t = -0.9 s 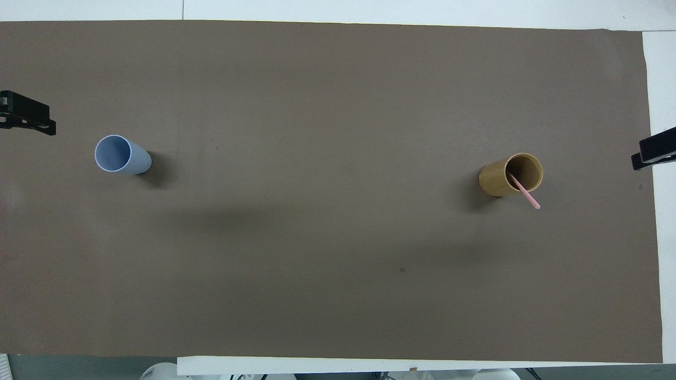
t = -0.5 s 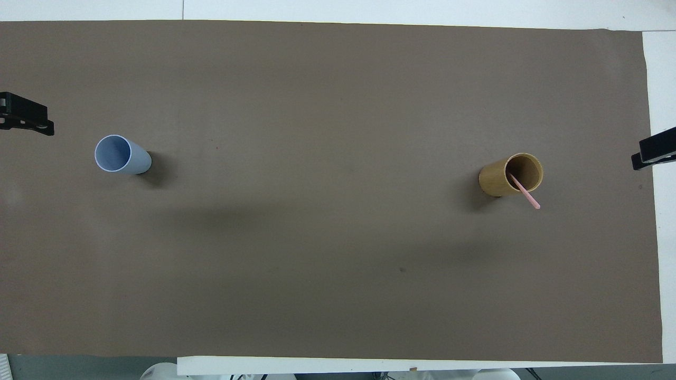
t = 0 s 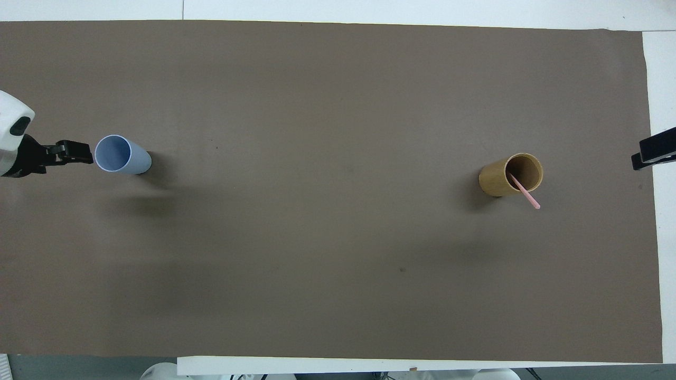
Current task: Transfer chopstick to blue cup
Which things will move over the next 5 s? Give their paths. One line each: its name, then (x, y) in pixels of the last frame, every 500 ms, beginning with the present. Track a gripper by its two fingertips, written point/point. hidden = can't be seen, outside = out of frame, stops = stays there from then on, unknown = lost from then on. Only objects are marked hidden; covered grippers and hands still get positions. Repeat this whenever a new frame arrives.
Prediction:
blue cup: (122, 155) (125, 154) (180, 157) (269, 170) (290, 170) (283, 169) stops
pink chopstick: (520, 186) (520, 186) (520, 186) (520, 186) (520, 186) (520, 186) (520, 186) (520, 186) (520, 186) (526, 189) (583, 201)
robot's left gripper: (82, 156)/(37, 166) (109, 163)/(83, 169) (146, 155)/(144, 156) (271, 182)/(268, 183) (273, 158)/(238, 172) (145, 124)/(95, 140) (42, 131)/outside stops
robot's right gripper: outside/(637, 163) outside/(637, 163) outside/(637, 163) outside/(637, 163) outside/(638, 163) (654, 157)/(597, 158) (560, 191)/(515, 189) (549, 200)/(516, 198) (537, 203)/(520, 202) (534, 205)/(530, 204) (604, 218)/(599, 218)

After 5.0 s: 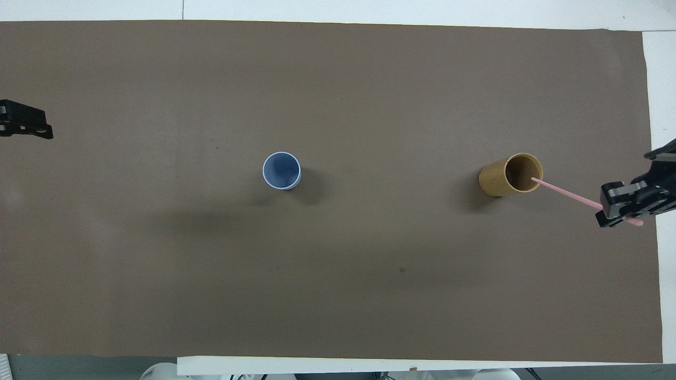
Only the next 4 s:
pink chopstick: (587, 202) (440, 206) hidden hidden hidden (296, 182) stops
robot's right gripper: (605, 220)/(600, 220) (458, 225)/(453, 226) (324, 221)/(319, 223) (308, 213)/(304, 214) (308, 211)/(303, 212) (330, 196)/(299, 202) (464, 120)/(412, 126) (672, 128)/(608, 133) outside/(659, 166)

